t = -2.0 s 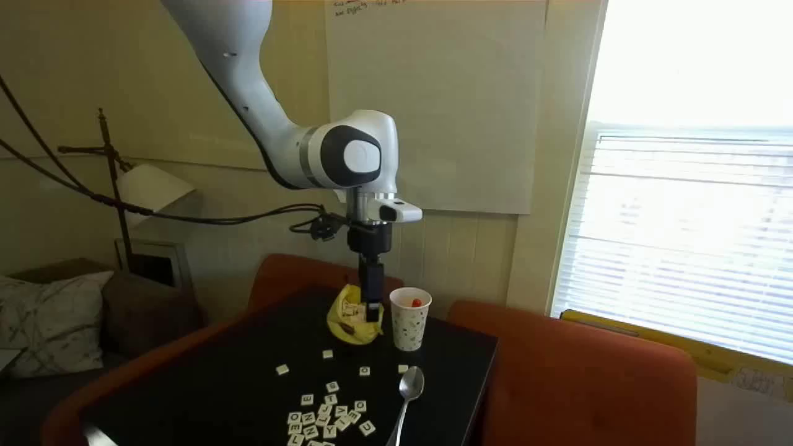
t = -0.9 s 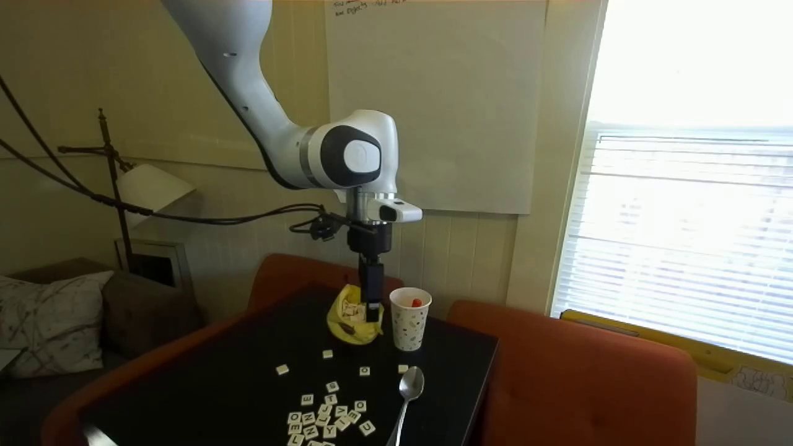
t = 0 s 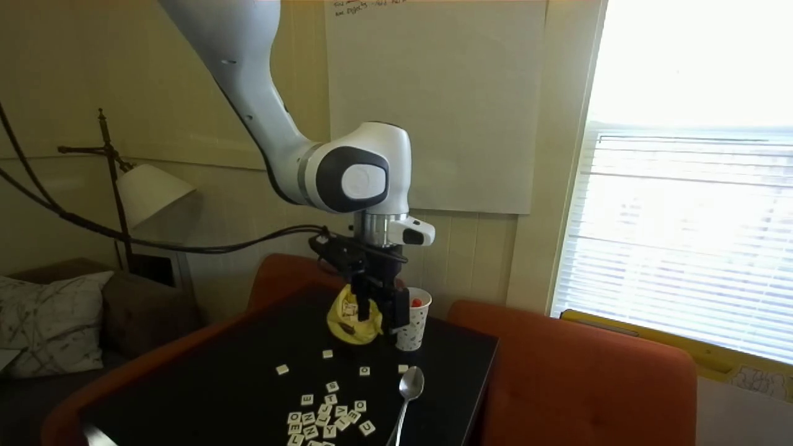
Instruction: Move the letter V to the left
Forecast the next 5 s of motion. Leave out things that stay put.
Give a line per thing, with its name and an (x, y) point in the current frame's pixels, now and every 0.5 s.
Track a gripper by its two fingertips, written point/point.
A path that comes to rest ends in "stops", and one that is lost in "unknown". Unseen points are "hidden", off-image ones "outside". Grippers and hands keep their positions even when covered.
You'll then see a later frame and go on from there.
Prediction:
gripper: (391, 344)/(366, 322) (394, 382)/(359, 355) (384, 380)/(350, 360) (356, 391)/(339, 384) (351, 388)/(350, 388) (344, 389)/(343, 389) (343, 390)/(342, 390) (340, 399)/(339, 399) (339, 403)/(338, 403) (337, 411)/(336, 411) (338, 413)/(337, 413)

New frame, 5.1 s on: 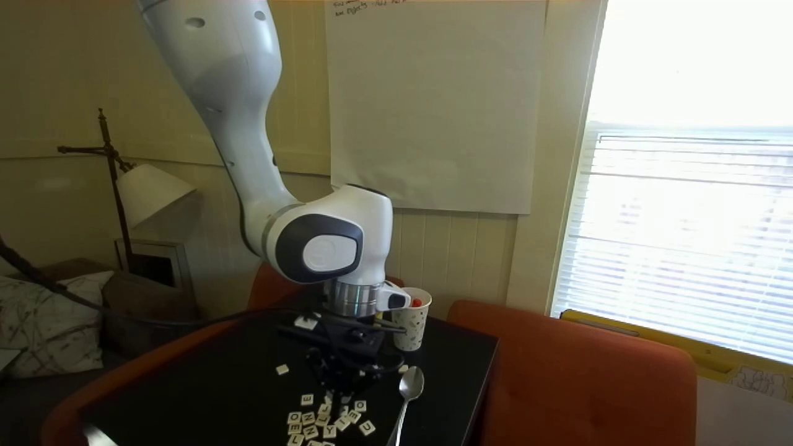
gripper: (339, 413)/(338, 413) (341, 416)/(339, 415) (343, 414)/(342, 413) (344, 413)/(343, 412) (346, 398)/(345, 397) (352, 393)/(351, 392) (346, 401)/(345, 400) (339, 410)/(338, 409) stops

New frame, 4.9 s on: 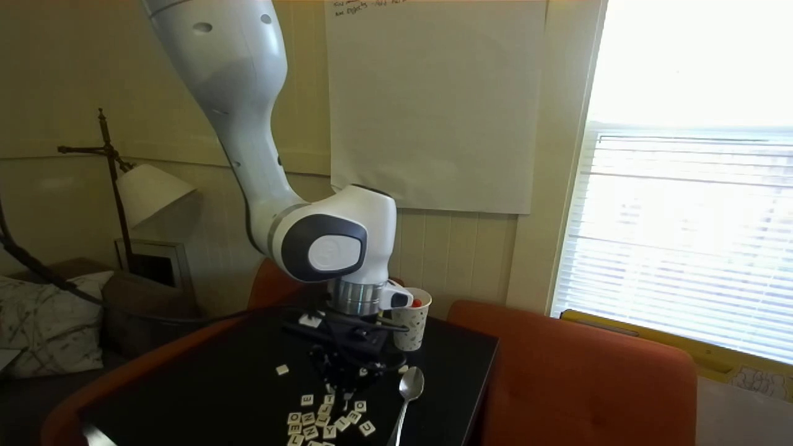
letter V tile: (342, 404) (344, 402) (351, 394) (353, 382) (341, 370) (321, 370) (302, 370) stops
gripper: (341, 409)/(340, 409) (343, 407)/(342, 407) (351, 397)/(350, 397) (356, 384)/(355, 384) (342, 371)/(342, 371) (326, 373)/(325, 373) (305, 375)/(305, 375) (309, 368)/(308, 368) (318, 359)/(317, 359) (319, 361)/(318, 361) (324, 364)/(323, 364)

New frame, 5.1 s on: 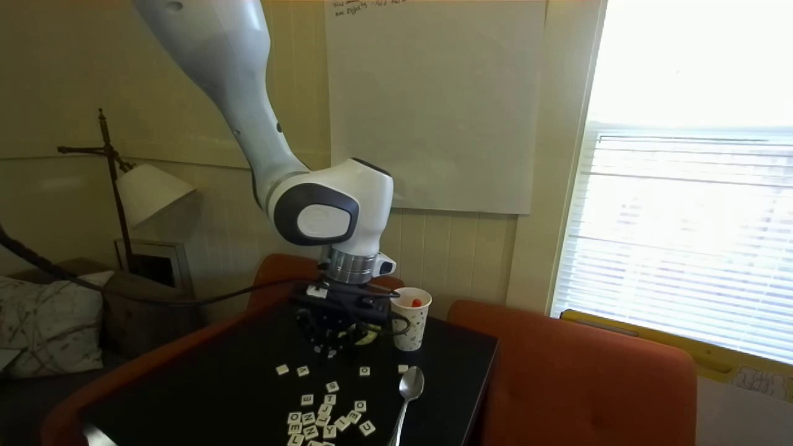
gripper: (324, 364)/(323, 364) (327, 361)/(314, 358) (322, 354)/(288, 342) (322, 356)/(284, 341) (320, 356)/(285, 346) (321, 362)/(310, 360) (312, 368)/(297, 366) (309, 370)/(298, 368) (301, 373)/(300, 373) (292, 359)/(291, 359) (295, 354)/(295, 354)

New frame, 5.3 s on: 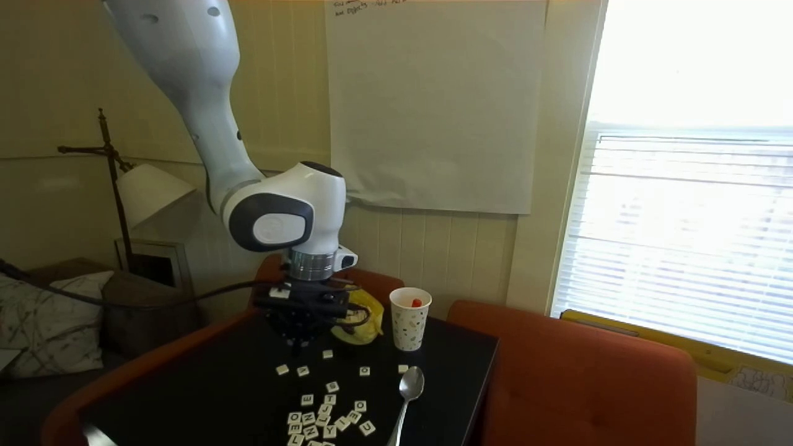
gripper: (298, 355)/(297, 355) (318, 366)/(317, 366) (311, 357)/(311, 357) (310, 356)/(299, 361) (324, 353)/(289, 365) (325, 354)/(280, 370) (319, 364)/(291, 374) (317, 367)/(294, 375) (312, 369)/(302, 373) (294, 368)/(283, 369) (307, 357)/(297, 354)

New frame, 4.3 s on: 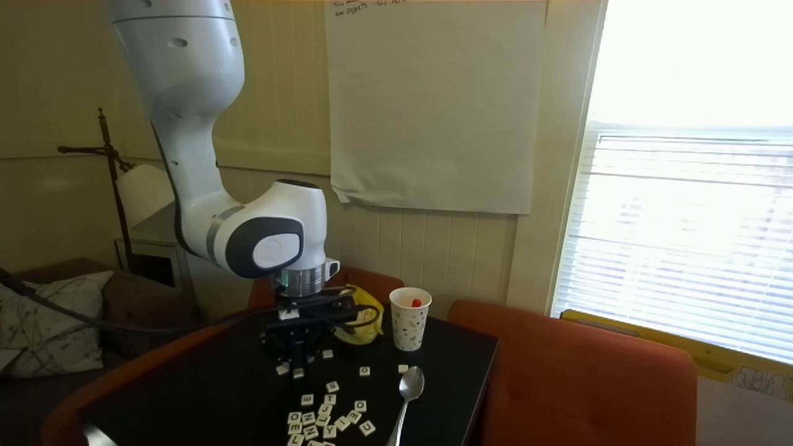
gripper: (304, 372)/(293, 375) (301, 356)/(290, 355) (308, 360)/(299, 356) (309, 366)/(301, 361) (299, 374)/(295, 366) (297, 387)/(296, 378) (293, 386)/(293, 377) (287, 378)/(288, 369) (282, 381)/(288, 373) (288, 366)/(294, 359) (294, 363)/(301, 357)

